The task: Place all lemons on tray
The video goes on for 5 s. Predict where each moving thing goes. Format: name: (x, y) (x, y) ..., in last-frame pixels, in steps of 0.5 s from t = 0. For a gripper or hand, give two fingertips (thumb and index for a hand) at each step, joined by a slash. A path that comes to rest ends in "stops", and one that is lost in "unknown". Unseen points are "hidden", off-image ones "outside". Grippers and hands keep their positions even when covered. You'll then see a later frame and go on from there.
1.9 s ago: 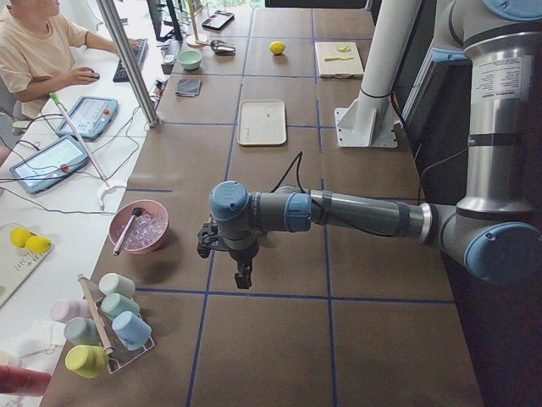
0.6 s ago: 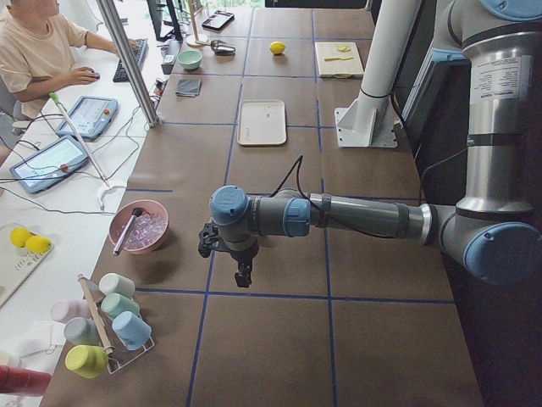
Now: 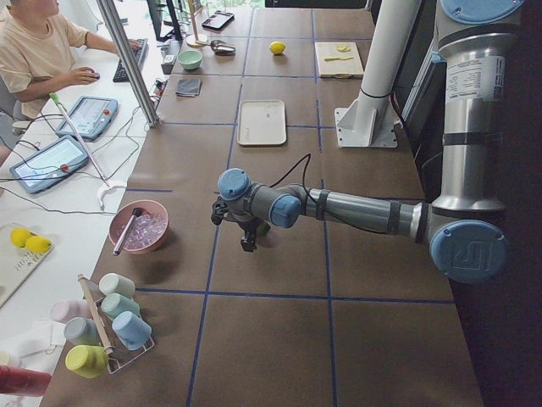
dark green lemon: (258, 226) (258, 226) (258, 226) (258, 226) (258, 194) (261, 160) (266, 125) (266, 125) (264, 128) stops
robot's left gripper: (254, 248)/(261, 224) (255, 237)/(258, 215) (256, 236)/(260, 216) (257, 236)/(261, 219) (256, 214)/(259, 200) (268, 157)/(268, 145) (269, 131)/(268, 120) (266, 134)/(264, 124) (266, 137)/(264, 127) (263, 137)/(262, 122) (257, 140)/(257, 123)

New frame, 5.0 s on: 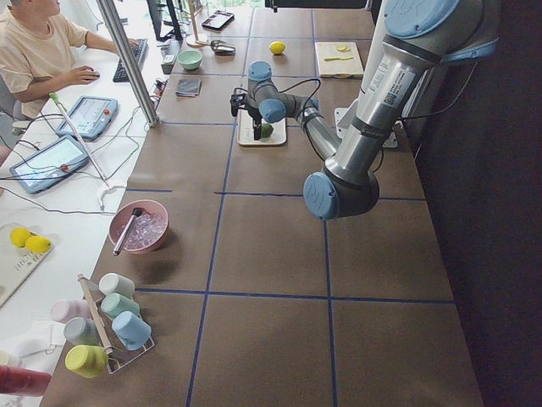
yellow lemon: (277, 48) (277, 48) (277, 48) (277, 48) (277, 48) (277, 48) (277, 48) (269, 52) (264, 63) (264, 80) (263, 98)
hand on the left: (91, 70)/(100, 75) (91, 70)/(100, 75) (91, 70)/(99, 75) (91, 70)/(99, 75) (84, 67)/(91, 73) (78, 65)/(82, 71) (71, 63)/(74, 70) (70, 66)/(73, 73) (73, 68)/(78, 75) (81, 69)/(88, 75) (88, 69)/(97, 75)
hand on the right: (129, 48)/(137, 42) (129, 49)/(138, 43) (130, 49)/(138, 44) (130, 49)/(139, 44) (126, 48)/(134, 43) (122, 46)/(129, 41) (117, 45)/(123, 40) (62, 32)/(58, 26) outside outside outside
robot's left gripper: (257, 139)/(257, 123) (256, 143)/(257, 126) (255, 152)/(257, 135) (254, 153)/(257, 136) (255, 154)/(257, 137) (254, 163)/(257, 146) (250, 179)/(256, 162) (242, 207)/(253, 188) (240, 225)/(253, 205) stops
robot's right gripper: (276, 13)/(273, 9) (271, 28)/(271, 23) (270, 40)/(270, 34) (273, 47)/(272, 40) (276, 51)/(274, 44) (277, 54)/(275, 46) (278, 55)/(277, 49) (272, 55)/(271, 50) (261, 78)/(263, 73) (260, 104)/(263, 98) (262, 109)/(265, 103)

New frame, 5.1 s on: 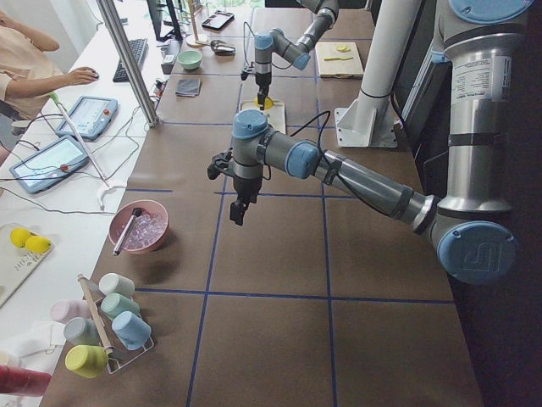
hand on the right: outside (7, 34)/(2, 28) (5, 33)/(1, 26) (5, 35)/(2, 28) (18, 45)/(11, 41) outside outside outside outside outside (120, 20)/(127, 15)
robot's left gripper: (240, 224)/(253, 204) (240, 225)/(253, 204) (240, 225)/(253, 204) (240, 225)/(253, 204) (243, 228)/(255, 206) (235, 250)/(248, 226) (234, 270)/(247, 244) (242, 284)/(251, 255) (244, 291)/(251, 261) (246, 295)/(252, 264) (249, 297)/(254, 266)
robot's right gripper: (263, 110)/(265, 104) (264, 112)/(267, 106) (264, 111)/(267, 103) (268, 91)/(271, 83) (270, 62)/(273, 55) (271, 29)/(269, 22) (273, 7)/(269, 0) (275, 3)/outside stops

